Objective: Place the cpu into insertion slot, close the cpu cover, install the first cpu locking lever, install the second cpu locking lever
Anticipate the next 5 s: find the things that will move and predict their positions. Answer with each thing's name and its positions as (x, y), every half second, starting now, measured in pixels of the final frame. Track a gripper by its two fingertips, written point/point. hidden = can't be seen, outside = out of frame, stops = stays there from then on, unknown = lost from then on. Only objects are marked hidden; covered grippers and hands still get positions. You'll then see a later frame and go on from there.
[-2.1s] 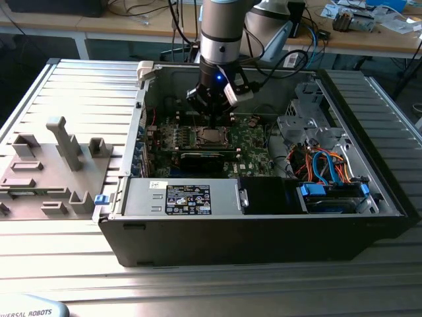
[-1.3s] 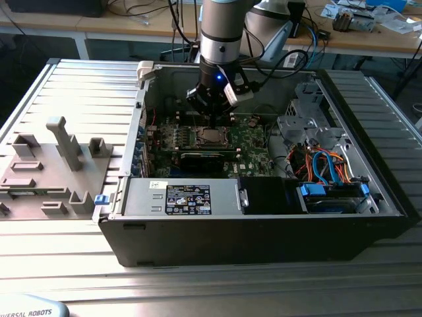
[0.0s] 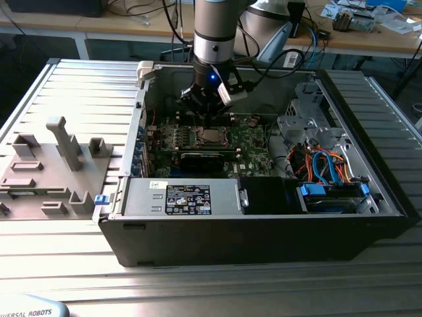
gripper: (207, 125)/(207, 125) (207, 124)/(207, 124) (207, 122)/(207, 122) (208, 121)/(207, 121) (208, 119)/(207, 119) (208, 116)/(208, 116) stops

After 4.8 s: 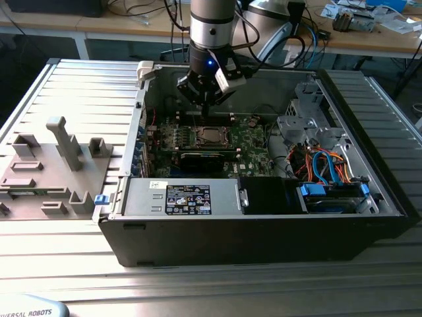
gripper: (205, 116)/(205, 116) (204, 116)/(204, 116) (204, 116)/(204, 116) (204, 116)/(203, 116) (203, 116)/(203, 116) (202, 116)/(202, 116) (202, 116)/(201, 116) (202, 116)/(201, 116) (201, 115)/(200, 115) (197, 115)/(197, 115) (195, 115)/(195, 115)

